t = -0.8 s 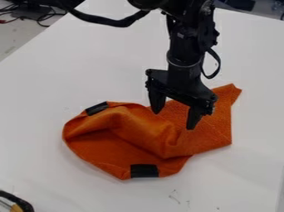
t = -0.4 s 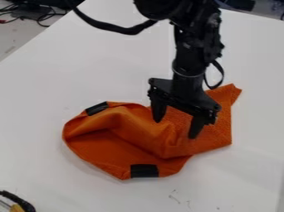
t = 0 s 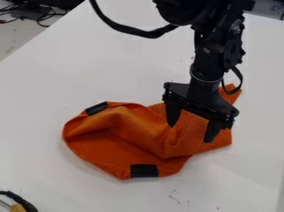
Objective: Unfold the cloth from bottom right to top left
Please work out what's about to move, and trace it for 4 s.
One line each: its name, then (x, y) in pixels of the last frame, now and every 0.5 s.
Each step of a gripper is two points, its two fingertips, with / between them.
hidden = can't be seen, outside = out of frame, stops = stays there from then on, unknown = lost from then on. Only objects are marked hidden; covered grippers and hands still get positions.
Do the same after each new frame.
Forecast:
orange cloth with black tape: (152, 134) (151, 132) (149, 131) (148, 129) (147, 122) (146, 113) (145, 105) (144, 107) (143, 109)
black robot gripper: (171, 126)/(207, 142) (174, 115)/(202, 127) (177, 105)/(196, 113) (180, 94)/(190, 99) (169, 80)/(176, 84) (154, 65)/(159, 68) (139, 50)/(143, 53) (141, 39)/(157, 49) (142, 33)/(166, 47)

